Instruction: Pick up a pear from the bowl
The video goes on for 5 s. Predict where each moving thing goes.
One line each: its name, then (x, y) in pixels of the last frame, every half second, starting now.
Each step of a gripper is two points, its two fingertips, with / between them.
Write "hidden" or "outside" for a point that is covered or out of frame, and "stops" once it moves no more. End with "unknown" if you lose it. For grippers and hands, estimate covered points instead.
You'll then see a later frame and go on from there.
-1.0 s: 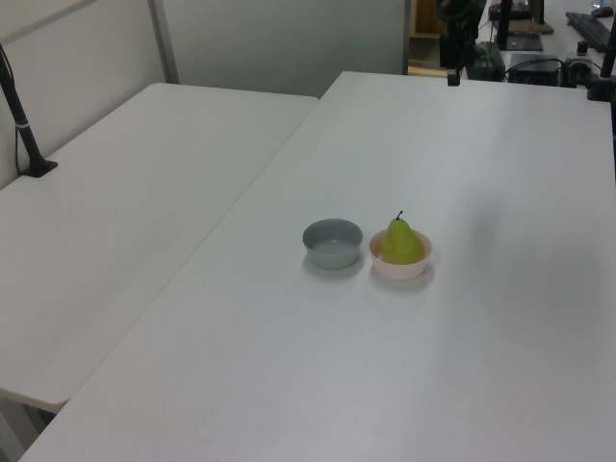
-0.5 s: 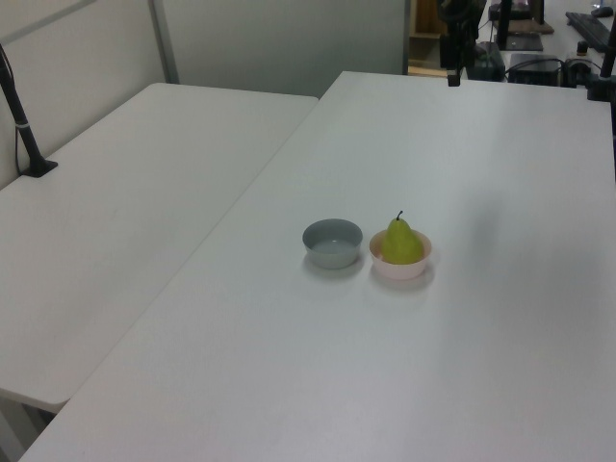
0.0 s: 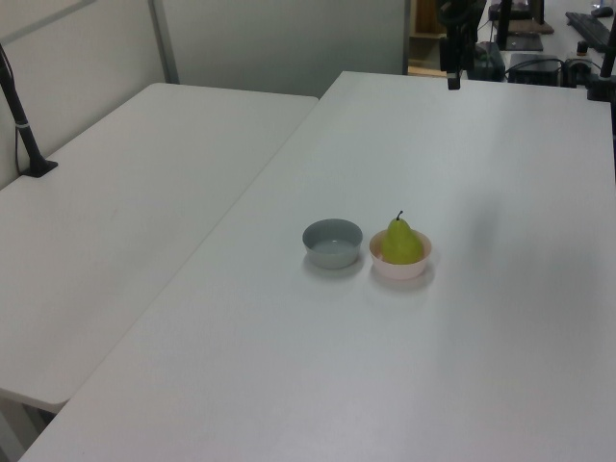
green pear: (402, 244) (402, 244) (402, 244) (402, 244) (401, 246) (400, 246) (398, 222) (408, 173) (422, 141) (427, 155) (426, 184)
gripper: (468, 72)/(455, 90) (452, 99)/(443, 117) (415, 163)/(408, 186) (399, 215)/(392, 242) (402, 241)/(398, 264) (402, 242)/(398, 264) (398, 216)/(393, 236) (410, 166)/(405, 183) (425, 135)/(421, 149) (431, 149)/(428, 163) (428, 179)/(425, 195)

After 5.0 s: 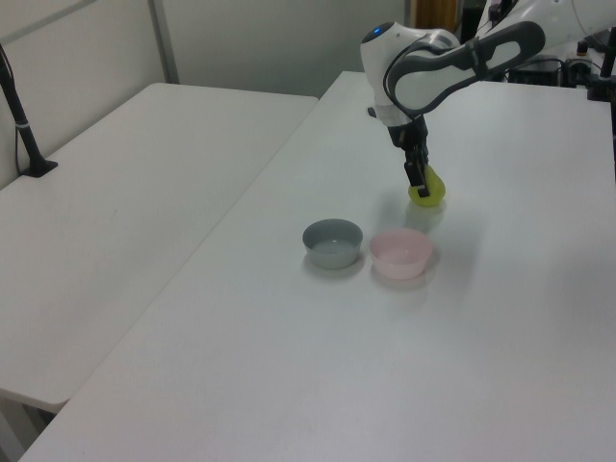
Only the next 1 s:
gripper: (428, 180)/(425, 196) (427, 179)/(426, 196) (429, 130)/(423, 150)

